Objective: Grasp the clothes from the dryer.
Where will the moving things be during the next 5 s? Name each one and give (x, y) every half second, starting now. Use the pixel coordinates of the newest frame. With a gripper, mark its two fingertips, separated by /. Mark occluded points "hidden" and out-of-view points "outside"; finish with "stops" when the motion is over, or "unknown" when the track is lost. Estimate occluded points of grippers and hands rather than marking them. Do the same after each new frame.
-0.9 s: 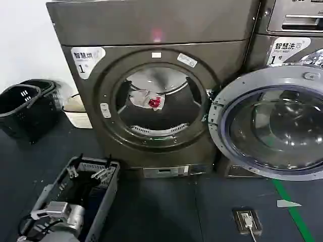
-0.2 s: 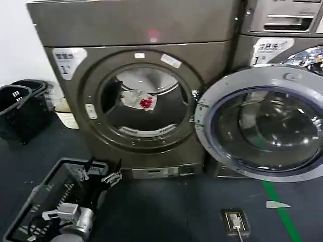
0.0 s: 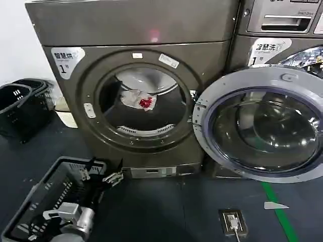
white cloth with red print: (138, 100) (129, 100) (129, 104) (127, 109) (126, 115) (123, 122) (117, 135) hidden hidden hidden hidden
black robot gripper: (95, 157)/(122, 159) (96, 154)/(124, 157) (97, 150)/(125, 153) (96, 148)/(124, 152) (95, 150)/(123, 153) (95, 150)/(123, 153) (95, 150)/(123, 153) (95, 150)/(123, 153) (92, 146)/(119, 149) (96, 128)/(119, 130) (101, 119)/(121, 121)

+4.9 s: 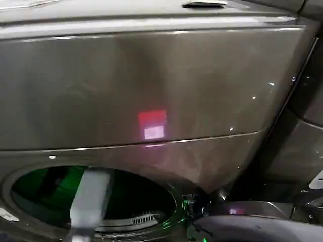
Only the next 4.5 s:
black robot gripper: (100, 120)/(121, 122) (103, 114)/(123, 116) (107, 114)/(126, 116) (111, 115)/(127, 117) (117, 116)/(124, 117) (118, 117)/(120, 117) (114, 118)/(117, 118) (111, 118)/(114, 119) (112, 121)/(115, 122) (114, 124)/(116, 124)

